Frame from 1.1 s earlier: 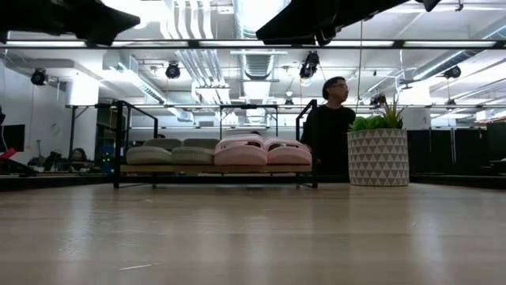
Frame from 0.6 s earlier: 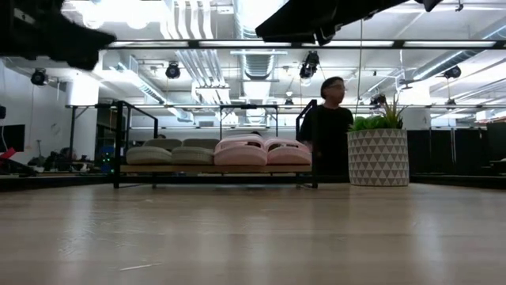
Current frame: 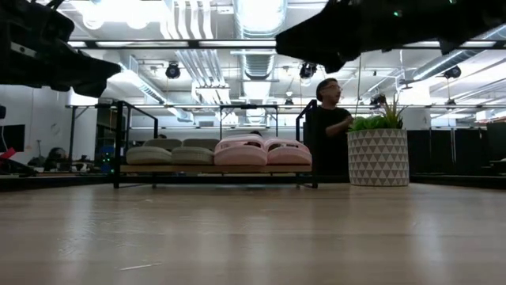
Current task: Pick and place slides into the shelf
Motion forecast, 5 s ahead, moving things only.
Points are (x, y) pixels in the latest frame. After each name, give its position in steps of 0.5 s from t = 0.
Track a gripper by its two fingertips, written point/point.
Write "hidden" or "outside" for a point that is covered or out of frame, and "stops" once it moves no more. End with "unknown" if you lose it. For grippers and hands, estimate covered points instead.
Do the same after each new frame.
robot's left gripper: (116, 76)/(116, 76) (116, 77)/(116, 77) (117, 79)/(117, 79) (118, 85)/(118, 85) (116, 81)/(116, 81) (115, 81)/(115, 81) (117, 86)/(117, 86) (119, 82)/(119, 82) stops
robot's right gripper: (275, 43)/(276, 50) (290, 71)/(290, 71) (358, 62)/(358, 62) (385, 62)/(385, 62) (400, 74)/(400, 74) stops

